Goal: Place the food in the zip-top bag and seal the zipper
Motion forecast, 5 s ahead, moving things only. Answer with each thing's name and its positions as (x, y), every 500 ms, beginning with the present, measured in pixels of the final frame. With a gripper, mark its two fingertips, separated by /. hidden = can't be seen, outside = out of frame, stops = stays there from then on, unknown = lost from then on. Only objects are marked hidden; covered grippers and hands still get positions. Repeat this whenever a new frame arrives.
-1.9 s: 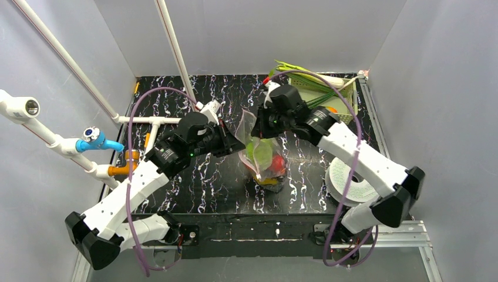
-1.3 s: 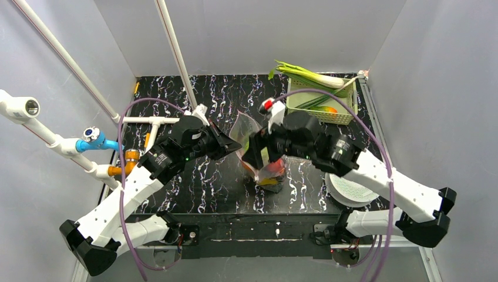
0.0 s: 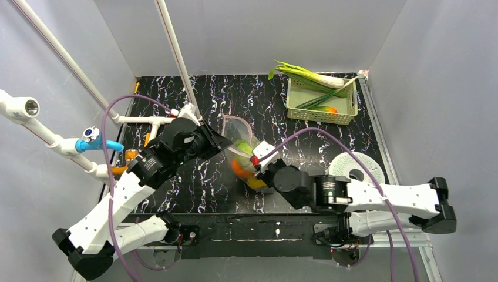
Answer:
clear zip-top bag: (246, 154) (246, 159) (251, 162) (252, 163) (253, 165) (250, 162) stops
pale green cabbage: (244, 153) (247, 160) (250, 160) (251, 160) (253, 160) (249, 157) (248, 159) stops
orange fruit: (242, 167) (239, 173) (241, 175) (243, 175) (246, 174) (242, 171) (241, 173) (245, 175) stops
red fruit: hidden (265, 172) (267, 168) (269, 167) (271, 166) (267, 161) stops
robot's left gripper: (228, 142)/(230, 141) (222, 135)/(238, 149) (251, 127)/(258, 154) (258, 132)/(263, 156) (256, 144)/(256, 145) (251, 141)/(251, 141) (252, 144)/(252, 144) (256, 140)/(261, 160) (258, 148)/(258, 148) stops
robot's right gripper: (257, 160)/(259, 158) (257, 156)/(258, 154) (258, 154)/(259, 152) (261, 156)/(262, 154) (265, 152)/(266, 149) (264, 155)/(267, 151) (264, 148)/(267, 146) (264, 145)/(264, 145) (263, 148)/(264, 144) (265, 144)/(266, 141) (266, 144)/(266, 144)

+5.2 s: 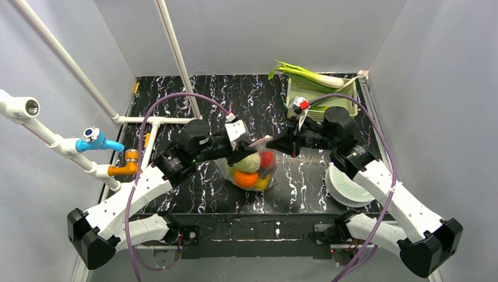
clear zip-top bag: (249, 163) (247, 164) (248, 165) (249, 165) (249, 165) (249, 165) (253, 163) (259, 159) (267, 155) (277, 153) (279, 151)
pale green cabbage: (247, 160) (248, 162) (248, 162) (249, 163) (250, 163) (250, 163) (252, 161) (256, 157) (262, 153) (274, 149) (276, 146)
orange fruit: (246, 177) (245, 179) (246, 180) (247, 180) (247, 181) (247, 181) (252, 178) (259, 174) (268, 170) (278, 167) (280, 165)
red fruit: (266, 159) (267, 163) (269, 164) (270, 164) (270, 164) (270, 165) (272, 161) (275, 155) (281, 149) (292, 148) (295, 147)
yellow pear: (263, 182) (261, 185) (262, 187) (264, 187) (264, 187) (264, 187) (266, 185) (271, 180) (278, 176) (287, 175) (288, 174)
green round fruit: (235, 166) (234, 165) (235, 166) (236, 166) (237, 166) (237, 166) (239, 167) (242, 168) (248, 168) (259, 164) (261, 161)
green cucumber: hidden hidden hidden hidden hidden hidden hidden hidden (257, 182) (268, 179) (268, 177)
robot's left gripper: (258, 148)/(258, 150) (271, 130)/(276, 152) (274, 140)/(275, 148) (275, 140)/(276, 145) (275, 140)/(275, 146) (274, 144)/(274, 145) (269, 142)/(269, 143) (259, 137)/(260, 138) (252, 134)/(252, 135) (244, 128)/(245, 129) (229, 115)/(244, 131)
robot's right gripper: (266, 144)/(266, 144) (266, 146)/(266, 146) (269, 148)/(269, 148) (269, 149)/(269, 149) (269, 149)/(269, 149) (269, 149)/(269, 149) (273, 142)/(273, 142) (290, 131)/(290, 131) (309, 127)/(309, 127) (319, 128)/(319, 128) (317, 126)/(317, 126)

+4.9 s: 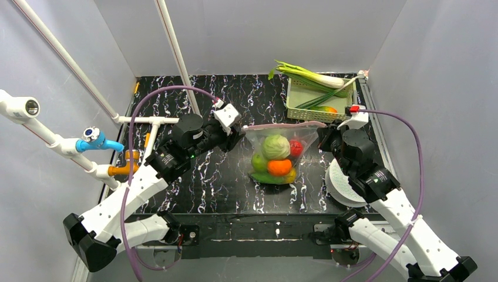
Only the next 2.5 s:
clear zip-top bag: (279, 152) (279, 145) (287, 148) (291, 149) stops
pale green cabbage: (275, 148) (276, 137) (292, 142) (299, 146) stops
orange fruit: (279, 166) (280, 159) (287, 144) (290, 140) stops
red fruit: (295, 147) (293, 143) (293, 157) (293, 163) stops
yellow pear: (289, 175) (287, 172) (271, 159) (265, 153) stops
green round fruit: (261, 162) (262, 157) (271, 142) (276, 137) stops
green cucumber: (268, 178) (268, 173) (267, 148) (268, 138) stops
robot's left gripper: (240, 124)/(245, 131) (228, 114)/(244, 130) (226, 114)/(243, 130) (228, 115)/(245, 131) (226, 113)/(246, 132) (212, 106)/(237, 124)
robot's right gripper: (319, 128)/(319, 128) (316, 127)/(316, 127) (315, 143)/(315, 143) (315, 165)/(315, 165) (312, 162)/(324, 170) (326, 133)/(350, 136)

